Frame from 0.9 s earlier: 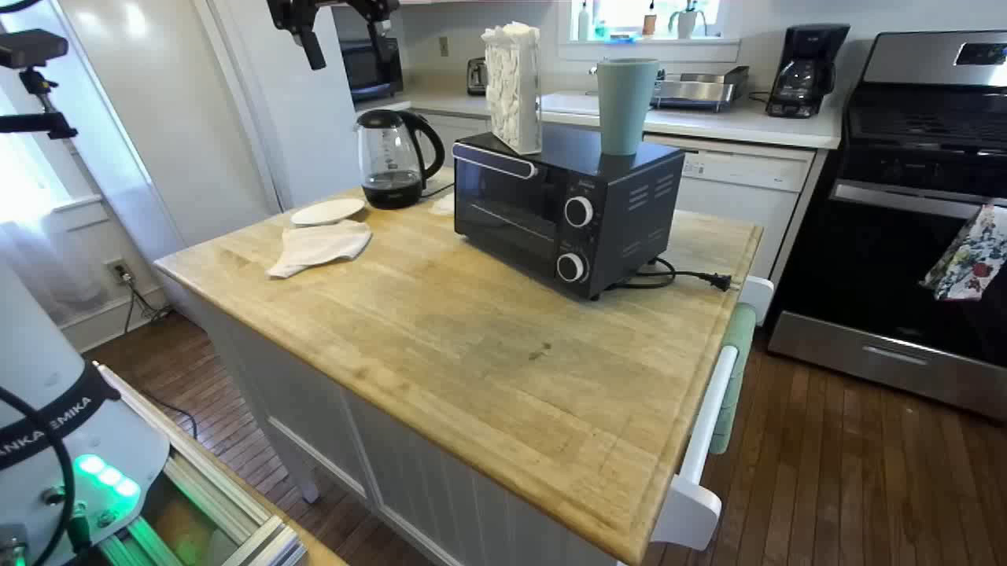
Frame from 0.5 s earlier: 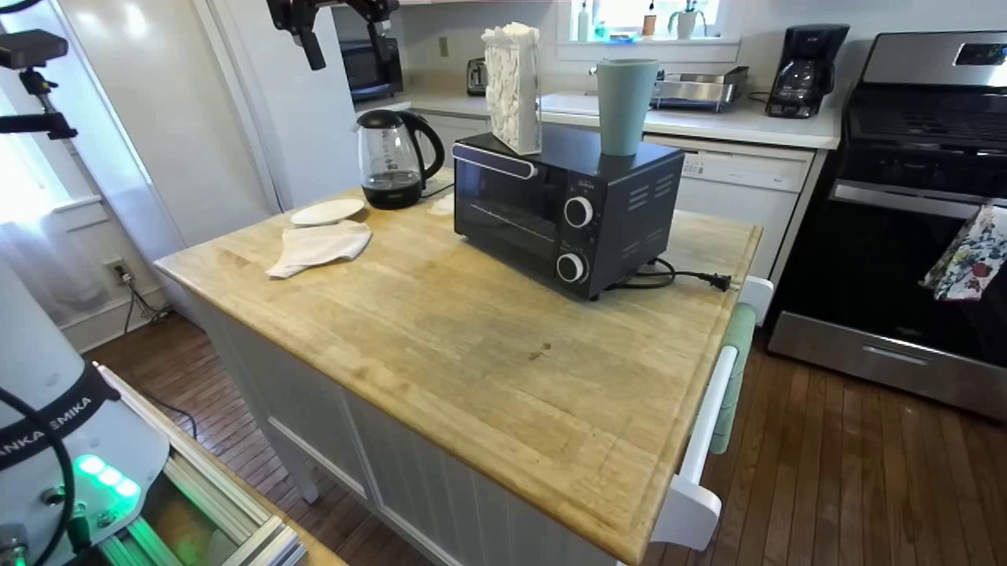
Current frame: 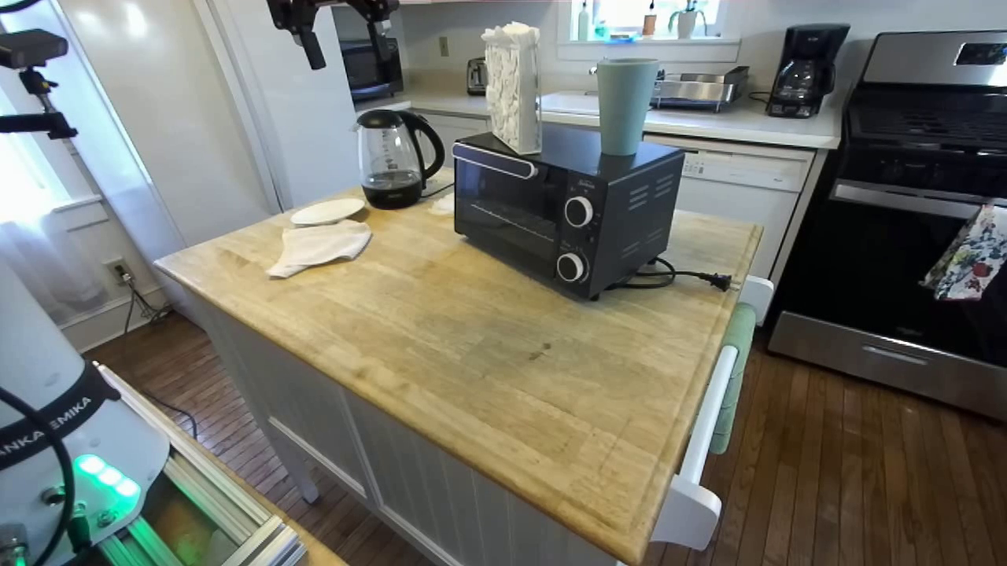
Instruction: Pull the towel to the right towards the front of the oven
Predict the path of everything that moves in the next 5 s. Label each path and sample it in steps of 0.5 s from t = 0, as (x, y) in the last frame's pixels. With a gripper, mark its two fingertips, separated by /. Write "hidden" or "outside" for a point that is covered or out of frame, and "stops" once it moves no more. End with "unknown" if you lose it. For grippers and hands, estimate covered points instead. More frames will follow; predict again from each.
gripper: (384, 59)/(325, 68) (384, 59)/(325, 68) (384, 59)/(325, 68) (384, 59)/(325, 68) (368, 70)/(309, 73) (297, 138)/(247, 119) (322, 185)/(281, 167) (325, 191)/(284, 173) (338, 225)/(300, 208) (332, 253)/(295, 235) (351, 248)/(316, 230)

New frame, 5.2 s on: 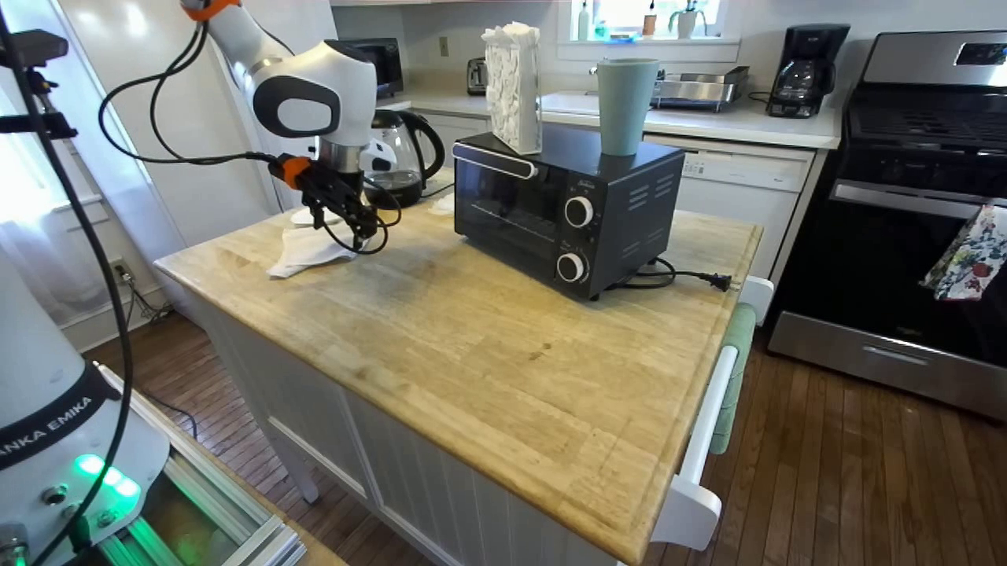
white towel: (321, 245) (321, 245) (319, 245) (320, 246) (352, 250) (384, 254) (405, 262) (427, 271) (445, 278) stops
gripper: (356, 248)/(321, 229) (357, 257)/(327, 239) (340, 254)/(329, 247) (334, 241)/(332, 239) (372, 229)/(370, 227) (392, 240)/(390, 238) (415, 253)/(413, 251) (441, 266)/(440, 263) (459, 276)/(455, 268) (496, 277)/(476, 250) (477, 256)/(434, 226)

